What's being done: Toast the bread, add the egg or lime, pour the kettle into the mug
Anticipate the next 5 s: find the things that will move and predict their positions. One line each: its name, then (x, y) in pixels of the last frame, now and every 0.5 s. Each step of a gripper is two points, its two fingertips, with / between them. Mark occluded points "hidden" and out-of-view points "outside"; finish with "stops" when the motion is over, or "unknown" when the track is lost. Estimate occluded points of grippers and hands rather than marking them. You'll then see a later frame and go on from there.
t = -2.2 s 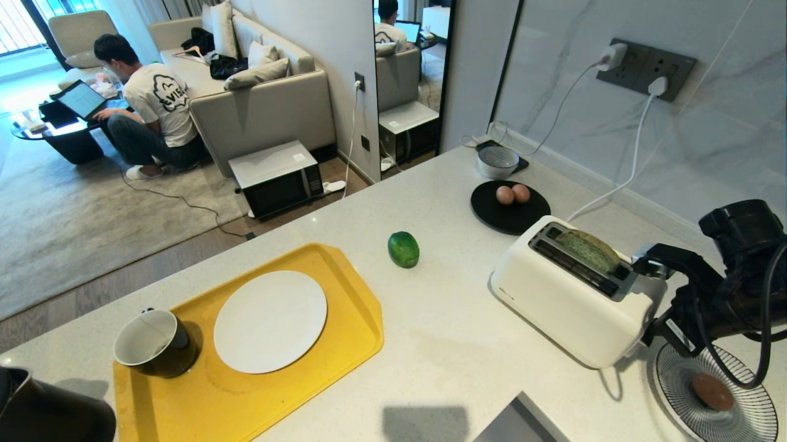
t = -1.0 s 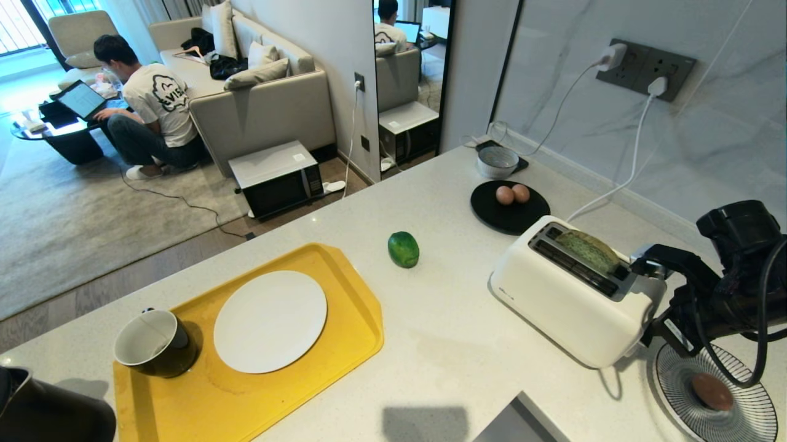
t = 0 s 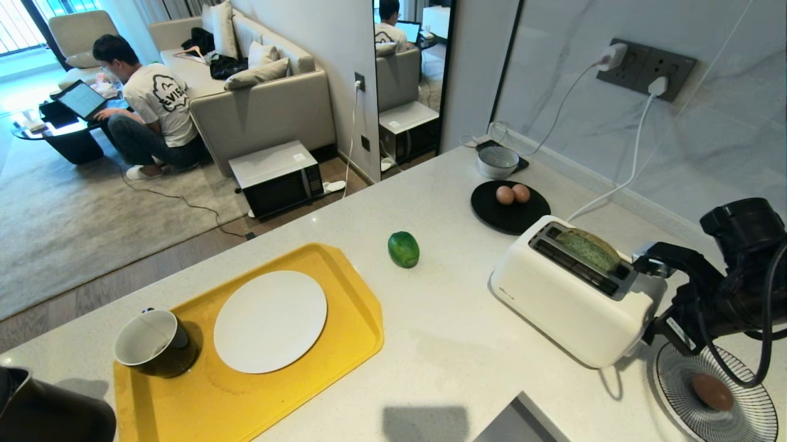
black toaster lever: (649, 334) (659, 326) stops
robot's right gripper: (649, 326)/(650, 326) (675, 314)/(676, 314) (766, 307)/(767, 306) outside outside outside outside stops

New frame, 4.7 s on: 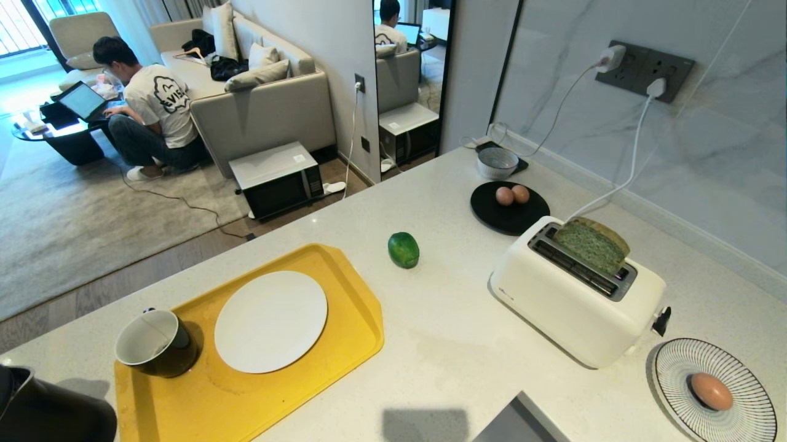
robot's right gripper: outside outside outside outside outside outside outside outside (776, 248)/(779, 248) (660, 243)/(701, 233) (618, 252)/(669, 233)

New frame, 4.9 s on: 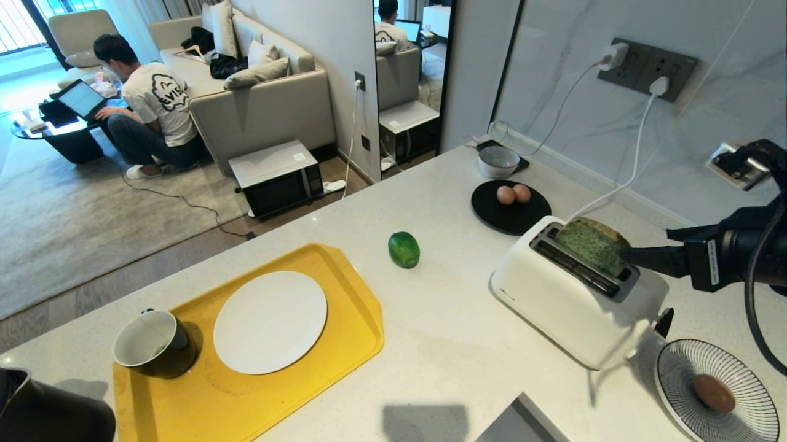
green bread slice: (589, 253) (589, 253) (589, 253) (591, 252) (600, 244) (653, 218) (722, 204) (724, 209) (726, 213) (693, 224) (593, 242)
robot's right gripper: (622, 253)/(672, 235) (603, 255)/(655, 235) (595, 255)/(646, 234) (601, 250)/(627, 239) (617, 241)/(618, 241) (687, 219)/(689, 218) (771, 204)/(774, 203) outside outside (753, 226)/(755, 225) (618, 244)/(620, 242)

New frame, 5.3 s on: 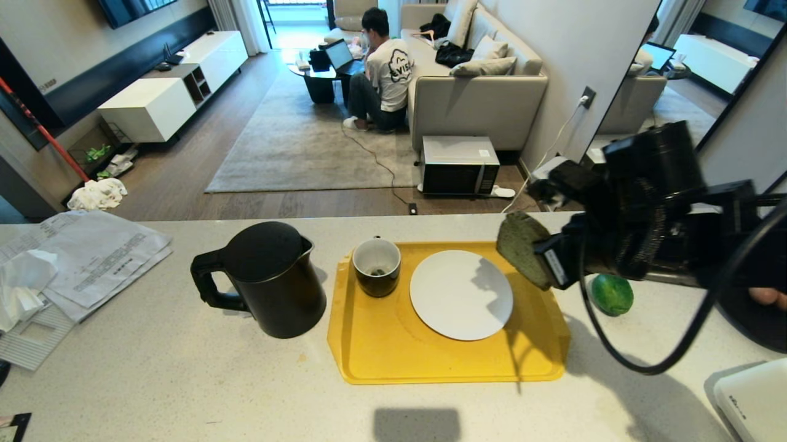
green bread slice: (528, 250) (469, 298) (453, 310) (443, 298) (443, 297) (460, 298) (465, 299) stops
robot's right gripper: (542, 244)/(544, 243) (480, 302)/(482, 300) (462, 308)/(463, 307) (453, 298)/(454, 297) (449, 301)/(451, 300) (482, 293)/(483, 292) (488, 292)/(490, 291) (490, 292)/(492, 291) (492, 287)/(494, 286) (485, 294)/(502, 281) (477, 301)/(510, 274)

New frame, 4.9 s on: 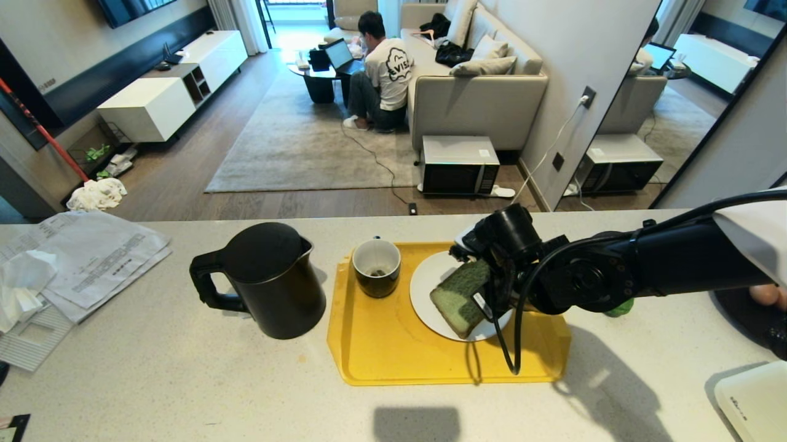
robot's right gripper: (478, 299)/(508, 275) (474, 293)/(511, 261) (489, 275)/(525, 246) (592, 230)/(594, 230) outside outside outside outside outside stops

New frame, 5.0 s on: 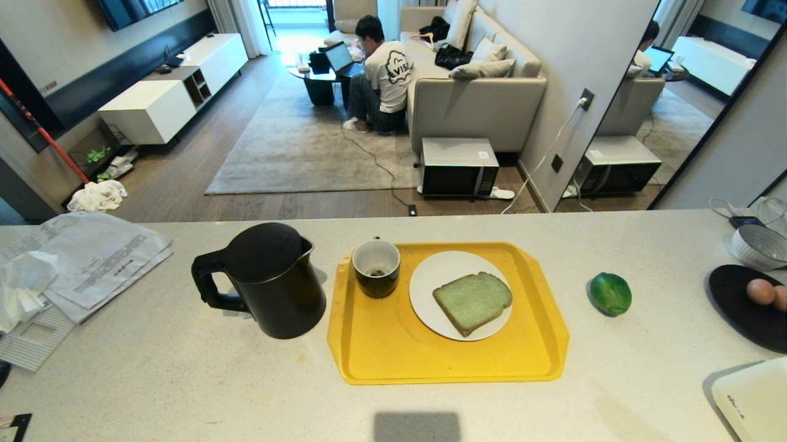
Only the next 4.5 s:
green bread slice: (472, 302) (472, 302) (457, 301) (373, 300) (282, 324) (197, 363) (176, 376) stops
black toaster lever: hidden hidden hidden hidden (662, 323) (557, 282) (534, 275) stops
robot's right gripper: outside outside outside outside outside outside outside outside outside (736, 327)/(737, 326)

